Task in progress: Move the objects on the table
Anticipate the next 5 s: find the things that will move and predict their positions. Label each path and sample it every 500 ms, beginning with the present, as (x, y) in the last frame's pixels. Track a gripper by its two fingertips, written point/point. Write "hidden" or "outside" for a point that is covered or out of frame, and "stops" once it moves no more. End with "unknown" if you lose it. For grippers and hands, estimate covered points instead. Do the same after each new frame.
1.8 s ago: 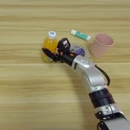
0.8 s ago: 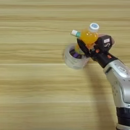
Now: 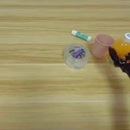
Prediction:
orange juice bottle: (120, 49) (122, 54) (124, 57) (125, 57) (124, 57) stops
black robot gripper: (109, 47)/(125, 44) (113, 50)/(129, 49) (117, 52)/(129, 51) (118, 52)/(129, 51) (116, 51)/(129, 50) (114, 51)/(129, 50) (116, 56)/(129, 55) (112, 63)/(129, 62) (99, 70)/(118, 67) (82, 70)/(100, 65) (75, 67)/(92, 60)

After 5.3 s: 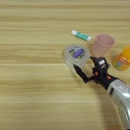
clear tape roll with purple insert: (77, 56) (77, 56) (77, 56) (77, 56) (76, 58) (70, 60) (63, 61) (60, 61) (57, 61) stops
black robot gripper: (73, 64)/(90, 57) (70, 60)/(86, 50) (63, 66)/(76, 53) (63, 65)/(75, 52) (61, 65)/(70, 55) (56, 65)/(63, 57) (52, 64)/(57, 57) (50, 62)/(57, 54) (48, 61)/(57, 50) (59, 61)/(72, 53) (74, 62)/(91, 58)

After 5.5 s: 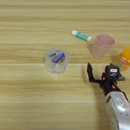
orange juice bottle: (124, 58) (124, 58) (124, 58) (124, 58) (124, 58) (124, 58) (124, 58) (124, 58) (125, 58) (126, 57) (127, 53)
black robot gripper: (89, 62)/(110, 63) (102, 62)/(119, 64) (116, 61)/(128, 64) (119, 58)/(129, 61) (119, 54)/(129, 57) (120, 50)/(129, 54) (121, 48)/(129, 51) (121, 49)/(129, 52) (122, 48)/(129, 51) (124, 47)/(129, 49) (123, 44)/(129, 45)

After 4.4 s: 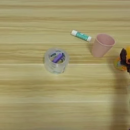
orange juice bottle: (125, 58) (128, 54) (120, 52) (96, 51) (84, 55) (82, 54) stops
black robot gripper: (123, 48)/(129, 50) (126, 43)/(129, 45) (115, 44)/(129, 44) (87, 45)/(104, 43) (77, 50)/(92, 47) (74, 50)/(90, 47) (70, 52)/(91, 49) (73, 56)/(93, 53) (79, 60)/(98, 57) (88, 63)/(109, 62) (100, 60)/(122, 62)

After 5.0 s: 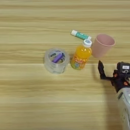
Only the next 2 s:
black robot gripper: (100, 60)/(122, 62) (97, 54)/(118, 55) (93, 52)/(113, 52) (91, 50)/(110, 49) (90, 46)/(108, 45)

